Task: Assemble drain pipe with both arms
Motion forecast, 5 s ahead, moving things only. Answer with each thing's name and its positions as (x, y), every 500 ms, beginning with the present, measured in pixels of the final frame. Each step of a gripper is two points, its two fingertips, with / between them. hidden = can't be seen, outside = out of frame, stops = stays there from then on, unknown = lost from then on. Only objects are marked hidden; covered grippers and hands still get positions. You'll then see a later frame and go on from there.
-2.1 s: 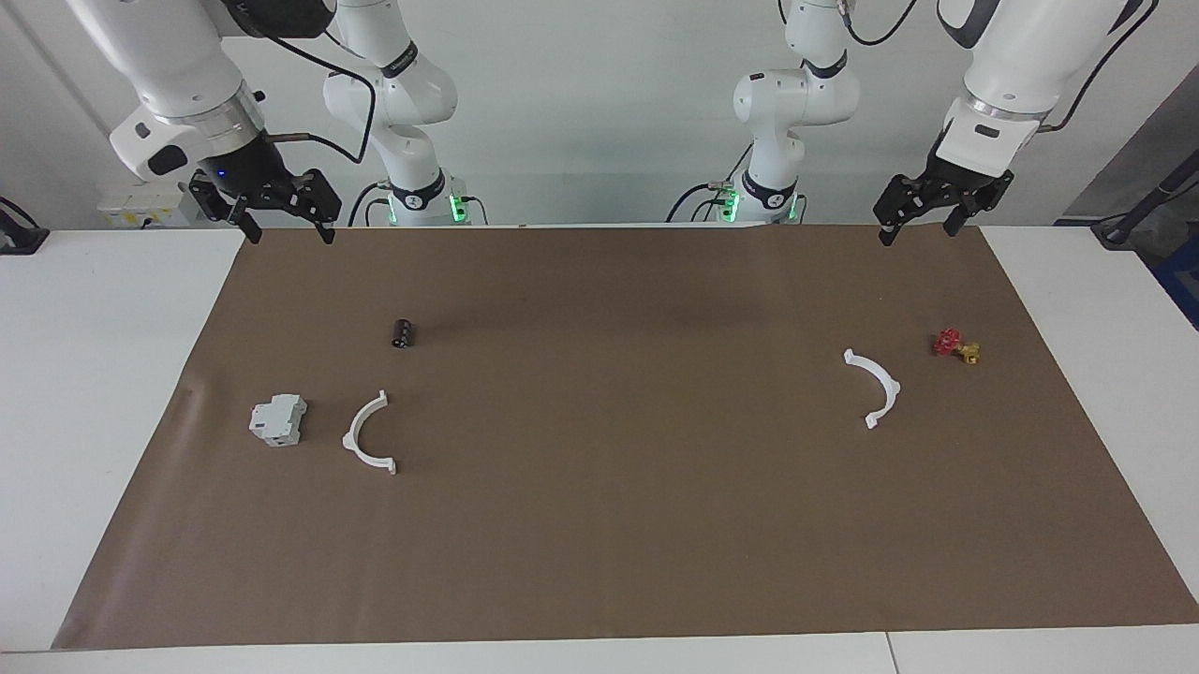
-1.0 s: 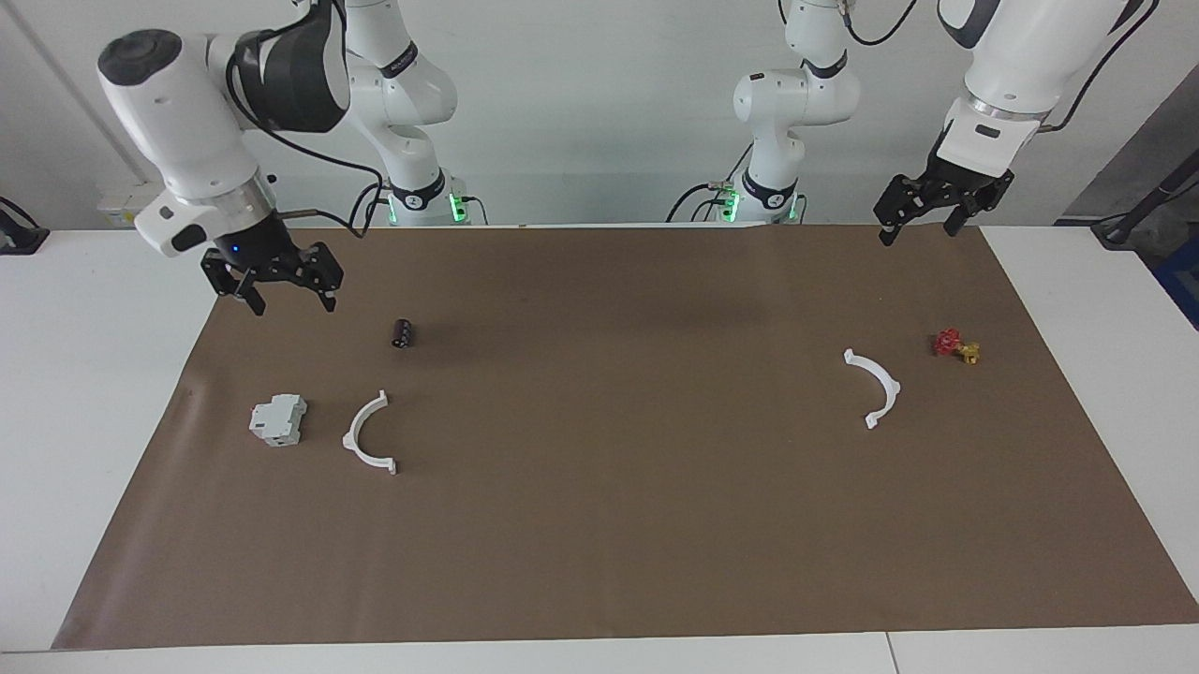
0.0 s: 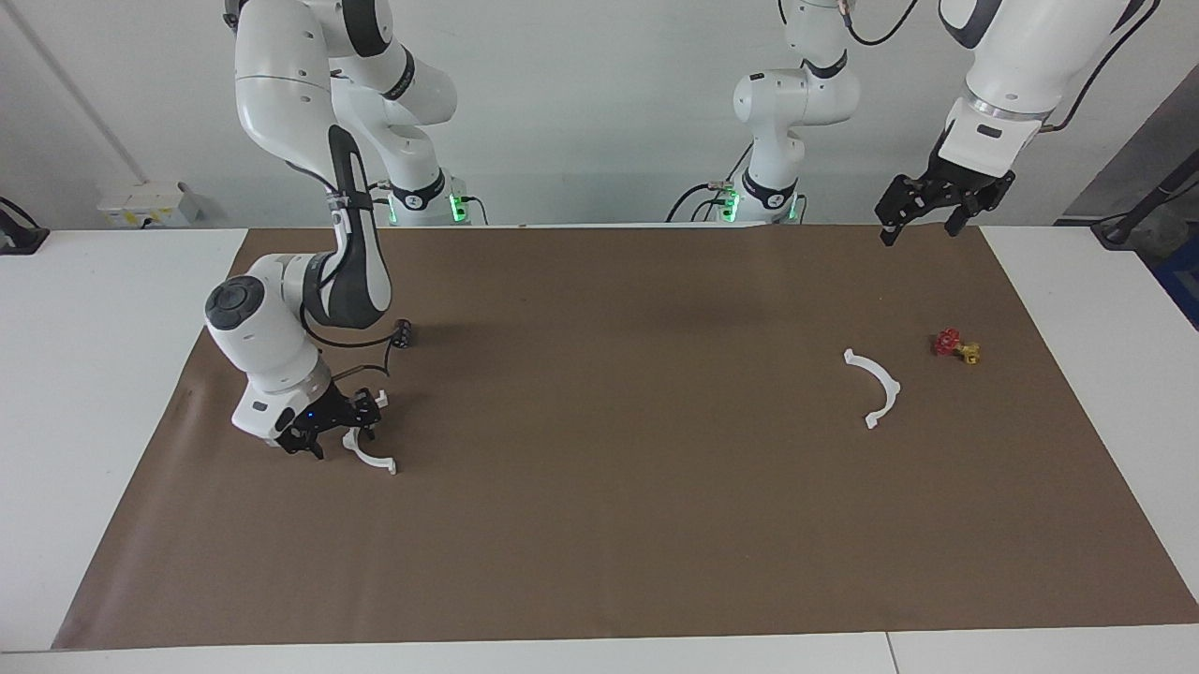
white half-ring pipe clamp: (369, 433) (373, 430) (409, 422) (525, 409) (592, 395) stops
robot's left gripper: (891, 240)/(951, 230) (890, 241)/(950, 231) (890, 241)/(950, 232) (890, 242)/(950, 232) (890, 242)/(950, 232) (890, 242)/(950, 232) (890, 242)/(950, 232) (891, 242)/(951, 232) (900, 280)/(955, 269) (885, 342)/(932, 329) (872, 358)/(907, 338)
robot's right gripper: (321, 454)/(368, 436) (342, 448)/(354, 443) (386, 435)/(398, 432) (509, 412)/(521, 411) (569, 399)/(581, 398) (577, 395)/(587, 394) (575, 394)/(586, 394) (565, 395)/(598, 394) (512, 385)/(567, 387) (368, 364)/(427, 371) (244, 310)/(308, 314)

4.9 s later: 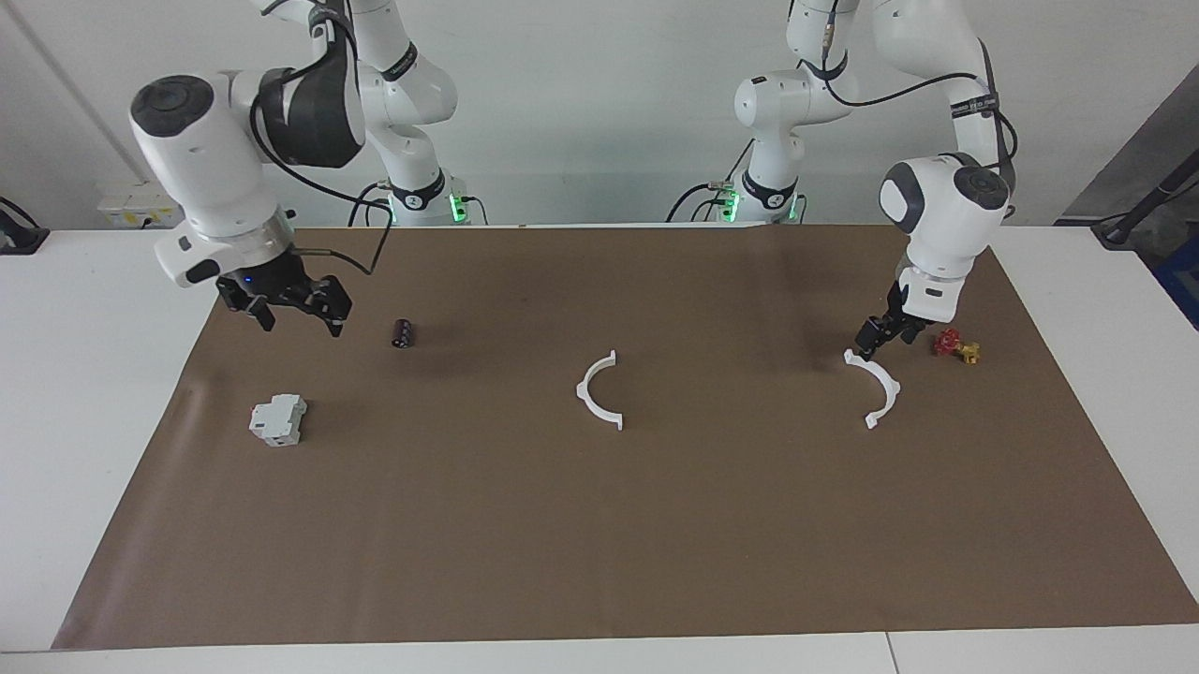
white half-ring pipe clamp: (875, 388) (875, 388) (875, 388) (875, 388) (867, 385) (827, 385) (730, 377) (663, 366) (651, 388) (650, 391) (641, 390)
robot's left gripper: (869, 357)/(907, 340) (865, 364)/(900, 345) (860, 368)/(896, 351) (856, 374)/(892, 357) (863, 374)/(878, 367) (840, 373)/(843, 372) (720, 353)/(723, 351) (658, 344)/(660, 343) (648, 372)/(651, 370) (648, 372)/(650, 370) (639, 369)/(641, 367)
robot's right gripper: (269, 325)/(332, 330) (214, 258)/(284, 262) (225, 252)/(293, 256) (246, 251)/(313, 254) (245, 251)/(312, 254) (246, 253)/(313, 256) (248, 251)/(315, 254) (247, 250)/(314, 252) (241, 249)/(309, 251) (231, 255)/(300, 258) (234, 256)/(303, 258)

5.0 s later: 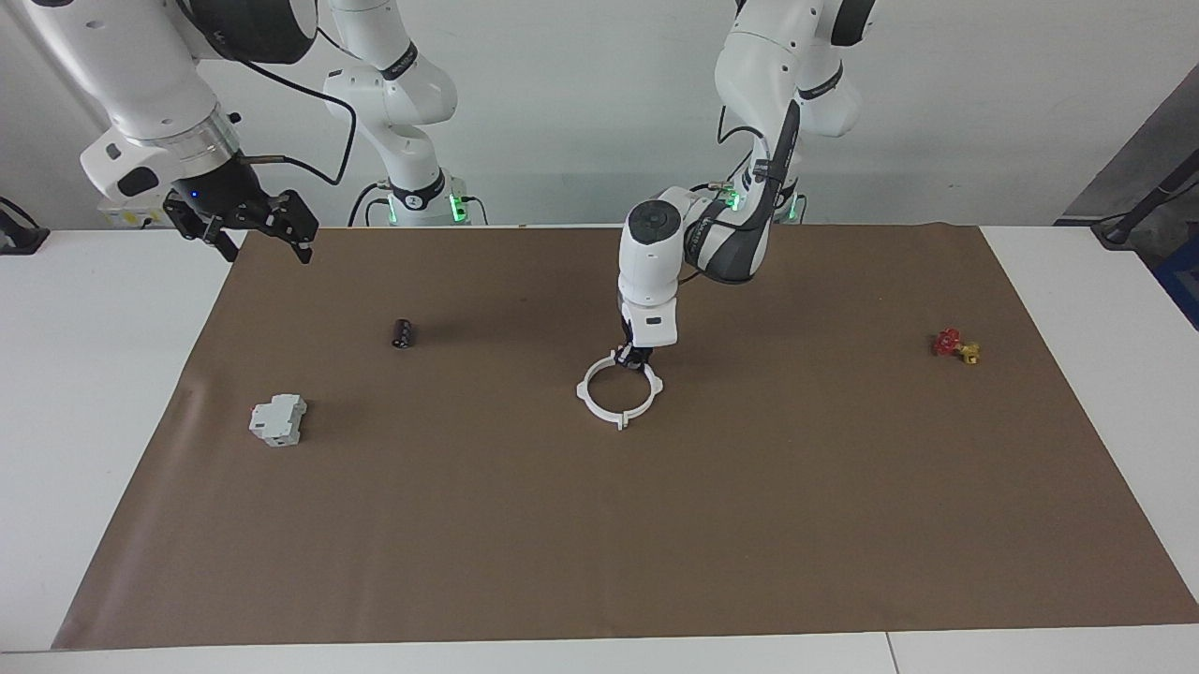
robot's left gripper: (638, 369)/(641, 367) (636, 372)/(638, 369) (636, 372)/(638, 370) (634, 373)/(638, 369) (633, 374)/(639, 367) (629, 378)/(643, 362) (630, 378)/(655, 346) (724, 310)/(761, 278) (880, 240)/(933, 221) (933, 214)/(993, 204) (924, 223)/(988, 221)

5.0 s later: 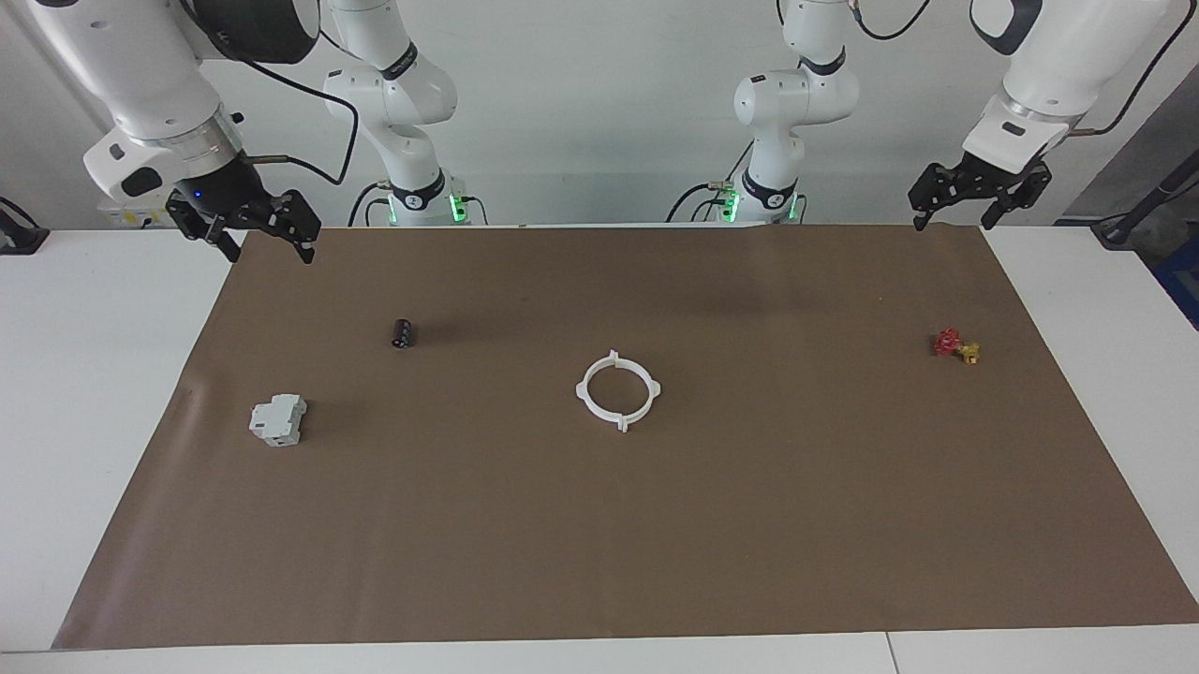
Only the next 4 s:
robot's left gripper: (923, 225)/(987, 223) (900, 256)/(961, 250) (899, 255)/(960, 248) (900, 254)/(961, 247) (907, 251)/(969, 244) (907, 251)/(970, 244) (905, 256)/(967, 249) stops

